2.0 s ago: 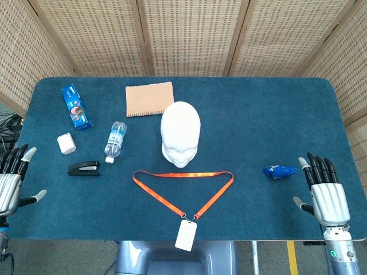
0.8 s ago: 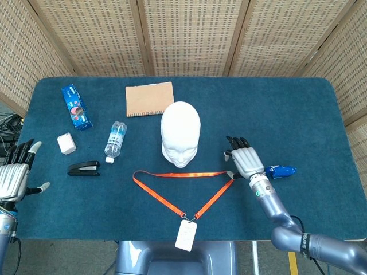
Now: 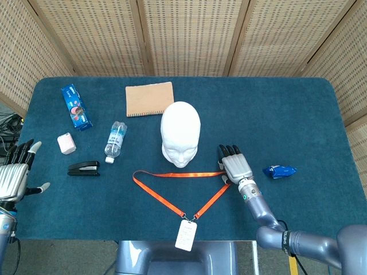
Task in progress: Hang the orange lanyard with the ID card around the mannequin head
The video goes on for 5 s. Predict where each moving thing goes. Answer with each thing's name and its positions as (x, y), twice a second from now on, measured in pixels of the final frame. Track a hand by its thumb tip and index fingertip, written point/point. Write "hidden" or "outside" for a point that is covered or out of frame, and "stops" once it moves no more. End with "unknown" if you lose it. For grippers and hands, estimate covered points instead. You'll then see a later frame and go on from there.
orange lanyard with ID card: (184, 206) (184, 206) (184, 206) (184, 206) (184, 206) (184, 206) (184, 206) (184, 207) (181, 199) (178, 169) (175, 146)
left robot hand: (49, 183)/(41, 142) (49, 184)/(41, 143) (59, 183)/(52, 141) (96, 173)/(97, 148) (133, 169)/(137, 157) (143, 173)/(147, 164) (145, 173)/(147, 169) (143, 173)/(145, 170) (138, 164)/(141, 161) (132, 143)/(134, 139) (129, 120)/(131, 116)
right robot hand: (223, 176)/(221, 168) (222, 175)/(222, 171) (222, 175)/(222, 171) (223, 177)/(222, 173) (224, 178)/(223, 174) (224, 178)/(224, 175) (224, 179)/(224, 175) (221, 181)/(221, 177) (216, 172)/(216, 168) (215, 153)/(215, 148) (214, 128)/(215, 124)

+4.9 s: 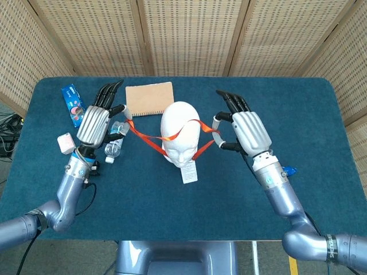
orange lanyard with ID card: (175, 149) (177, 133) (177, 128) (179, 144) (180, 150) (180, 150) (180, 150) (180, 150) (179, 154) (180, 164) (180, 177)
left robot hand: (128, 123)/(130, 119) (132, 106)/(134, 102) (134, 103)/(135, 78) (128, 106)/(118, 65) (93, 133)/(83, 87) (69, 161)/(58, 117) (60, 168)/(49, 126) (59, 169)/(48, 126) (60, 169)/(49, 126) stops
right robot hand: (214, 133)/(214, 129) (217, 108)/(217, 105) (214, 98)/(216, 95) (226, 103)/(233, 70) (262, 119)/(266, 83) (261, 165)/(253, 138) (228, 189)/(216, 169) (211, 192)/(199, 175) (209, 199)/(198, 182) (210, 215)/(195, 200) (208, 231)/(192, 219)

